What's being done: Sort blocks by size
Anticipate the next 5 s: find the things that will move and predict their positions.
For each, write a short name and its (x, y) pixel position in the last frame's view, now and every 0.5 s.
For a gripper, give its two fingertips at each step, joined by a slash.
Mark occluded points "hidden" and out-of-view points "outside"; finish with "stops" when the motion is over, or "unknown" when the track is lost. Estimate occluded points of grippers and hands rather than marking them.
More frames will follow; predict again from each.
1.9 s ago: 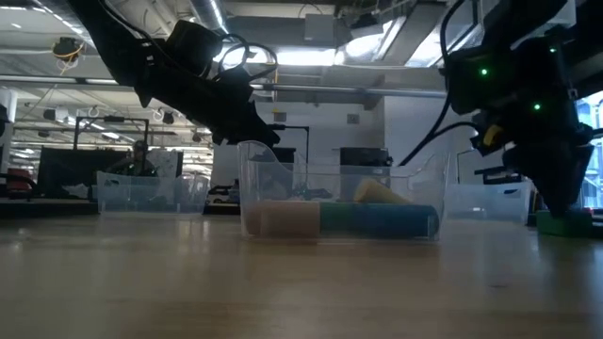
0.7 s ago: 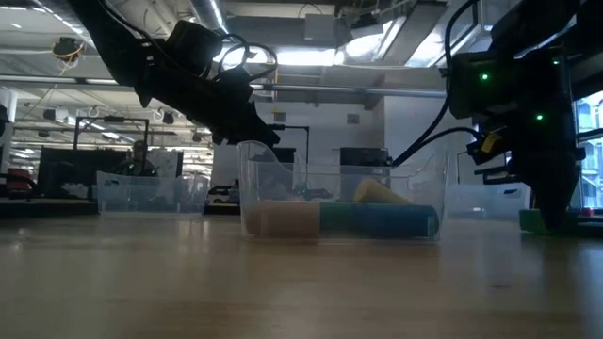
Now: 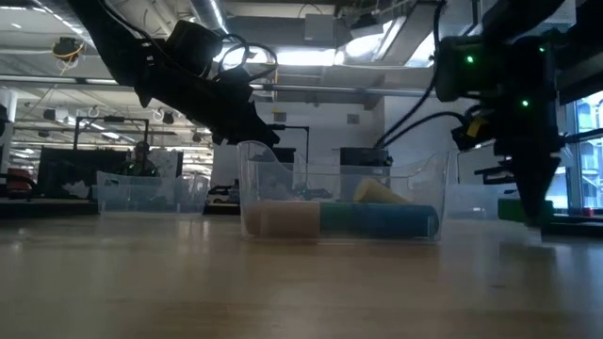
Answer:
green rectangular block: (525, 211) (476, 168) (453, 164) (444, 185) (442, 211) stops
robot's right gripper: (528, 212)/(529, 210) (475, 169)/(477, 167) (447, 164)/(451, 163) (441, 172)/(445, 171) (439, 170)/(448, 168) (472, 146)/(478, 146) (522, 141)/(518, 142) outside outside outside outside

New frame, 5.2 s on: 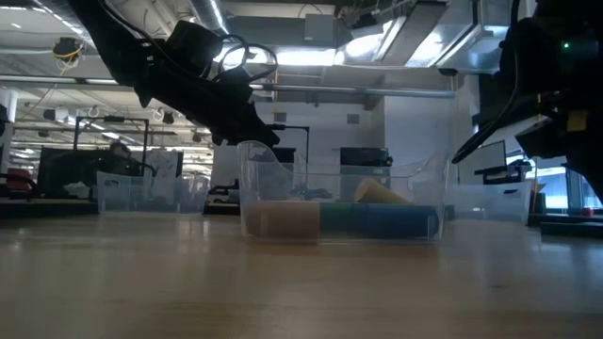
yellow rectangular block: hidden hidden hidden (586, 195) (523, 145) (484, 146) (453, 151) (465, 172) (470, 201) (472, 213) (472, 213)
robot's right gripper: outside outside outside outside/(588, 202) (495, 144)/(490, 144) (457, 146)/(460, 143) (445, 154)/(453, 152) (451, 172)/(460, 170) (449, 174)/(465, 170) (447, 140)/(459, 142) (471, 132)/(476, 138)

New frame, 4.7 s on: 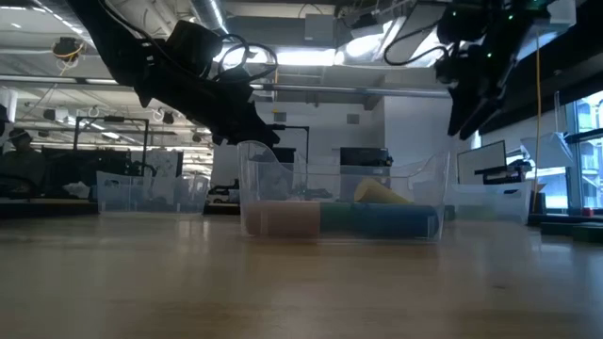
robot's right gripper: (451, 134)/(462, 139) (479, 126)/(481, 134) (532, 99)/(524, 119) outside outside outside outside outside outside outside outside

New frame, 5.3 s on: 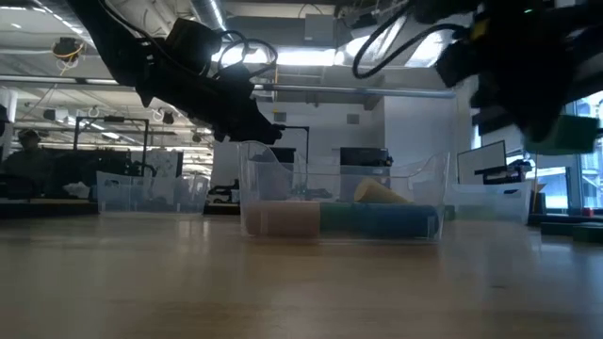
green rectangular block: (562, 135) (494, 153) (472, 165) (447, 170) (447, 184) (447, 198) (447, 212) stops
robot's right gripper: (538, 144)/(534, 146) (485, 153)/(483, 153) (470, 160)/(471, 158) (448, 163)/(450, 162) (437, 171)/(443, 169) (418, 160)/(429, 158) (364, 142)/(375, 143) (349, 190)/(361, 189) (349, 205)/(361, 203) (351, 213)/(360, 212) (355, 213)/(357, 212)

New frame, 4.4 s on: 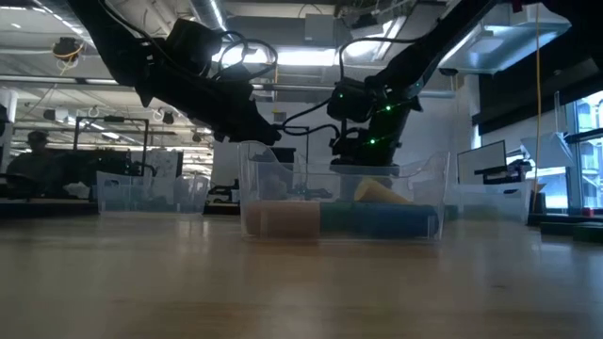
green rectangular block: hidden hidden hidden (382, 152) (420, 153) (439, 184) (449, 207) (452, 212) stops
robot's left gripper: (275, 141)/(280, 138) (275, 141)/(280, 138) (275, 141)/(280, 138) (275, 142)/(280, 138) (275, 142)/(280, 139) (274, 144)/(279, 141) (274, 144)/(280, 140) (285, 130)/(291, 126) (280, 135)/(288, 131) (283, 167)/(291, 166) (283, 194)/(290, 196)
robot's right gripper: (350, 213)/(361, 211) (355, 213)/(357, 212) (353, 188)/(355, 187) (380, 145)/(382, 145) (416, 146)/(418, 145) (444, 182)/(446, 181) (440, 184)/(451, 180) (414, 121)/(425, 121) (418, 109)/(428, 111) (408, 113)/(416, 117) (408, 113)/(415, 118)

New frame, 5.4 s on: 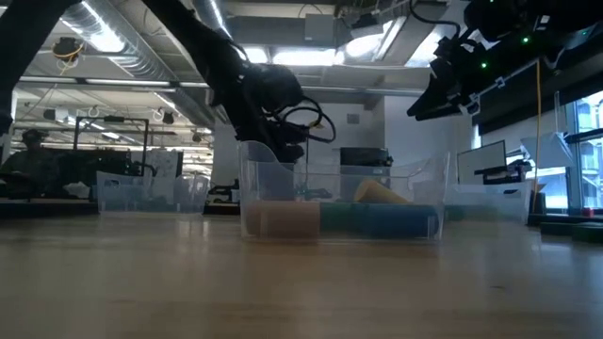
blue rectangular block: hidden hidden hidden (291, 194) (296, 179) (318, 147) (340, 123) (347, 114) (349, 112) stops
robot's left gripper: (286, 200)/(293, 202) (284, 216)/(291, 219) (286, 216)/(290, 219) (283, 209)/(287, 211) (292, 185)/(296, 186) (309, 153)/(313, 153) (341, 126)/(346, 124) (342, 125)/(348, 120) (348, 117)/(354, 112) stops
robot's right gripper: (408, 114)/(416, 118) (408, 114)/(416, 119) (408, 115)/(416, 120) (408, 115)/(416, 120) (408, 115)/(416, 120) (404, 110)/(409, 116) (387, 102)/(382, 114) (370, 92)/(363, 106) (358, 98)/(351, 111) (354, 104)/(350, 112) (353, 106)/(350, 111)

